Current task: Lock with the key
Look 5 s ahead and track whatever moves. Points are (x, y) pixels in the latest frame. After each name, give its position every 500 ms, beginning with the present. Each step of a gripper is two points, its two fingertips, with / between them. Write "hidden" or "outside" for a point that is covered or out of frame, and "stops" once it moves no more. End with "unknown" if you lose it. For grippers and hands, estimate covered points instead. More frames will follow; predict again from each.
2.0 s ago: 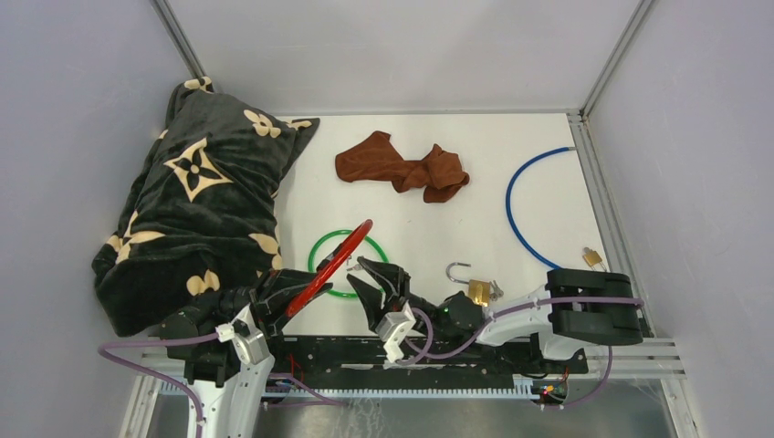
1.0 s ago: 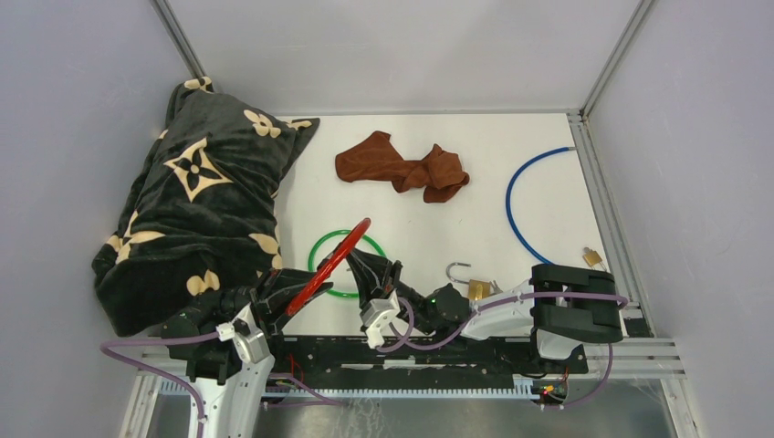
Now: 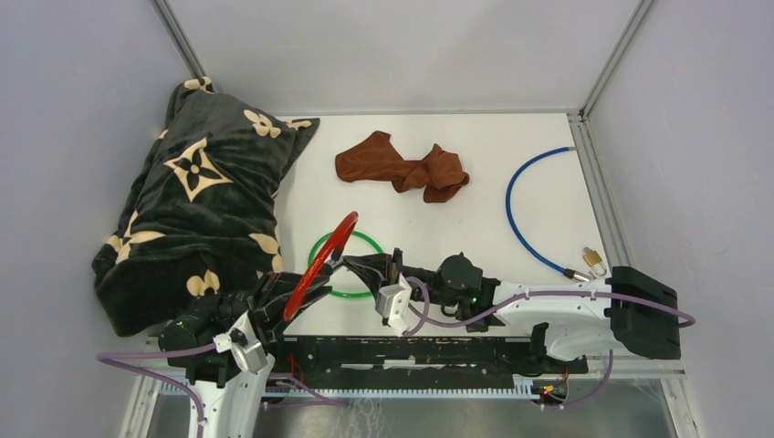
red cable lock: (321, 265) (329, 271) (329, 271) (331, 281) (322, 273) (316, 259) (291, 238) (284, 233) (307, 253) (310, 257) (318, 275)
robot's left gripper: (329, 279)/(330, 283) (330, 278)/(331, 282) (330, 278)/(331, 282) (329, 277)/(330, 281) (326, 269)/(328, 273) (319, 258)/(321, 262) (322, 263)/(323, 267) (325, 268)/(326, 272) (332, 282)/(333, 285) (333, 285)/(333, 289) (333, 296)/(333, 300)
robot's right gripper: (342, 262)/(342, 262) (347, 282)/(350, 252) (341, 270)/(347, 227) (341, 245)/(341, 243) (327, 241)/(328, 240) (337, 250)/(337, 245) (341, 297)/(331, 249) (333, 297)/(323, 253) (334, 296)/(324, 260) (331, 300)/(319, 261) (340, 297)/(325, 258)

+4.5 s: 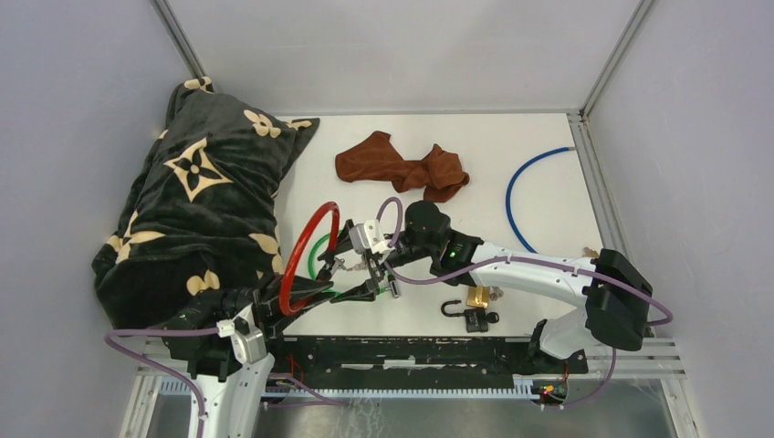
red cable lock: (310, 258) (319, 276) (317, 278) (319, 229) (317, 216) (305, 215) (307, 219) (312, 224) (317, 229) (314, 230) (304, 226)
silver keys of red lock: (340, 264) (345, 268) (343, 279) (345, 258) (343, 257) hidden hidden hidden (346, 255) stops
robot's left gripper: (333, 285)/(333, 289) (333, 296)/(333, 300) (333, 297)/(333, 300) (325, 244)/(331, 256) (319, 231)/(330, 256) (323, 238)/(327, 250) (321, 241)/(322, 245) stops
robot's right gripper: (331, 299)/(319, 260) (340, 298)/(325, 259) (333, 289)/(330, 283) (340, 267)/(339, 256) (337, 264)/(336, 253) (324, 261)/(324, 250) (325, 267)/(323, 240) (339, 259)/(338, 223) (334, 237)/(334, 235) (342, 226)/(342, 222) (332, 233)/(332, 229)

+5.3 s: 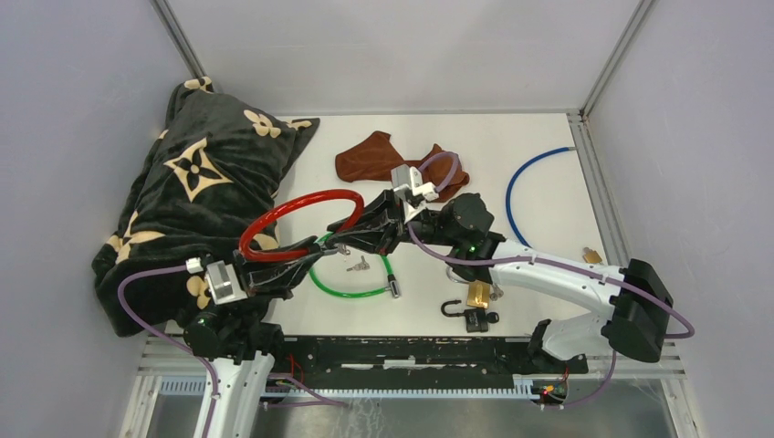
red cable lock: (301, 225) (294, 224) (288, 230) (288, 231) (288, 233) (288, 233) (287, 233) (284, 230) (278, 220) (272, 211) (280, 207)
silver keys of red lock: (345, 250) (336, 244) (339, 243) (339, 244) (339, 244) (338, 243) (336, 243) (334, 242) (333, 239) (333, 237) (338, 240)
robot's left gripper: (317, 241)/(318, 244) (307, 233)/(309, 237) (307, 235)/(309, 239) (307, 235)/(309, 239) (307, 236)/(309, 240) (308, 237)/(310, 240) (308, 237)/(310, 240) (307, 235)/(309, 238) (306, 231)/(307, 234) (305, 227)/(306, 230) (308, 226)/(309, 228)
robot's right gripper: (328, 234)/(327, 230) (316, 228)/(316, 224) (325, 268)/(321, 221) (334, 271)/(325, 232) (331, 265)/(321, 234) (336, 256)/(328, 234) (333, 251)/(329, 239) (331, 244)/(331, 244) (327, 238)/(327, 238) stops

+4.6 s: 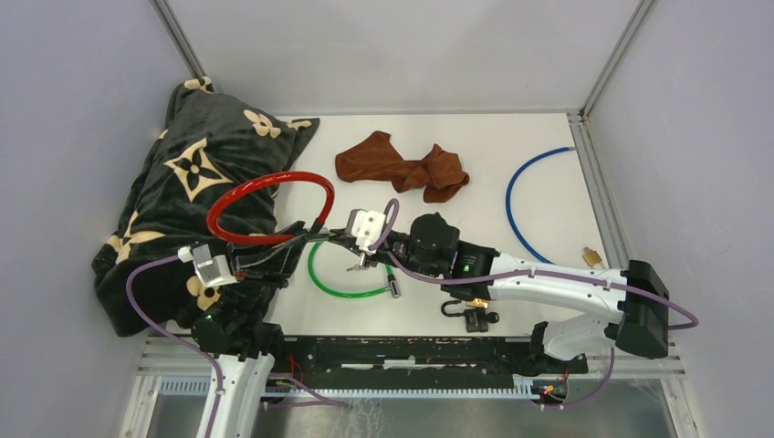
red cable lock: (271, 208) (284, 207) (297, 216) (295, 215) (292, 211) (283, 191) (348, 200) (422, 233) (430, 231) (428, 244) (428, 246)
silver keys of red lock: (333, 236) (340, 241) (342, 250) (342, 246) (347, 250) (403, 232) (424, 220) (469, 205) (461, 221) (439, 243) (422, 247)
robot's left gripper: (306, 226)/(307, 229) (312, 227)/(313, 230) (318, 233)/(319, 236) (318, 233)/(319, 237) (318, 233)/(319, 237) (308, 217)/(310, 220) (311, 214)/(313, 216) (389, 212)/(390, 215) (407, 203)/(407, 205) (399, 214)/(390, 241) (385, 210)/(394, 245)
robot's right gripper: (329, 232)/(329, 232) (331, 243)/(340, 208) (350, 264)/(348, 230) (340, 249)/(339, 239) (343, 241)/(343, 241) (402, 230)/(402, 230) (422, 215)/(422, 215) (473, 201)/(473, 201) (462, 216)/(462, 216) (438, 239)/(438, 239) (432, 237)/(451, 225)

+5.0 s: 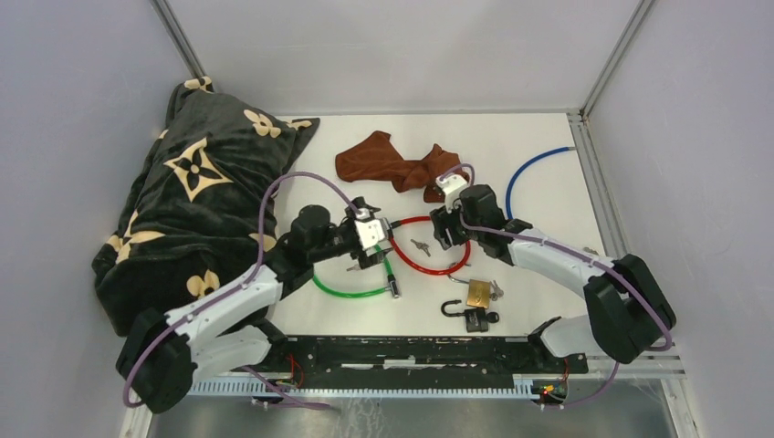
blue cable lock: (538, 213) (538, 213) (533, 213) (516, 196) (516, 166) (513, 162) (499, 166) (465, 184) (427, 199) (395, 203) (386, 203)
robot's left gripper: (381, 212)/(393, 246) (340, 230)/(364, 242) (338, 221)/(361, 232) (364, 213)/(387, 223) (465, 201)/(488, 221) (476, 181)/(496, 200) (494, 188)/(497, 191) (451, 196)/(453, 199) (395, 211)/(396, 213) (365, 218)/(367, 220) (367, 221)/(368, 224)
robot's right gripper: (437, 233)/(456, 222) (497, 214)/(522, 212) (503, 215)/(503, 215) (496, 178)/(496, 178) (501, 160)/(501, 160) (506, 157)/(506, 157) (487, 162)/(487, 162) (469, 168)/(494, 153) (470, 201)/(494, 176) (448, 223)/(461, 203) (402, 289)/(400, 254)

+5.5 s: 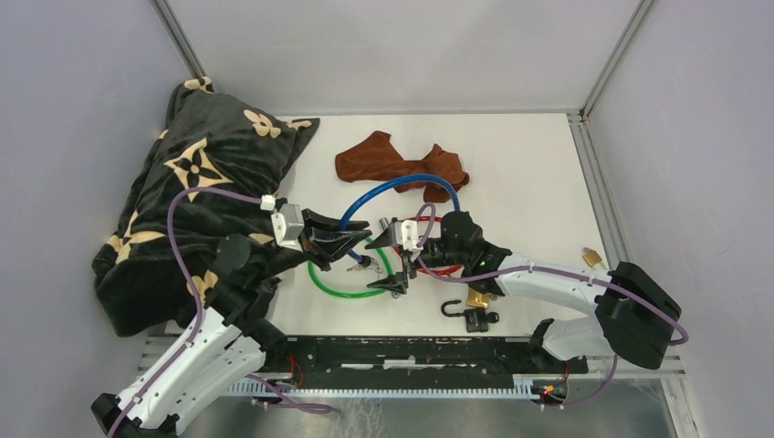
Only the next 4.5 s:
blue cable lock: (397, 211) (406, 213) (431, 229) (421, 244) (422, 232) (421, 225) (416, 225) (408, 232) stops
robot's left gripper: (369, 225)/(370, 228) (368, 222)/(369, 225) (367, 219)/(372, 231) (373, 225)/(378, 238) (382, 228)/(382, 228) (378, 222)/(382, 229) (381, 235)/(381, 235) (374, 241)/(374, 241) (369, 238)/(369, 238) (368, 238)/(368, 238)
robot's right gripper: (368, 284)/(365, 248) (359, 270)/(359, 260) (358, 252)/(360, 241) (355, 257)/(357, 247) (358, 252)/(361, 242) (359, 254)/(362, 244) (362, 259)/(365, 249) (370, 275)/(374, 254) (426, 246)/(449, 224) (458, 253)/(477, 246)

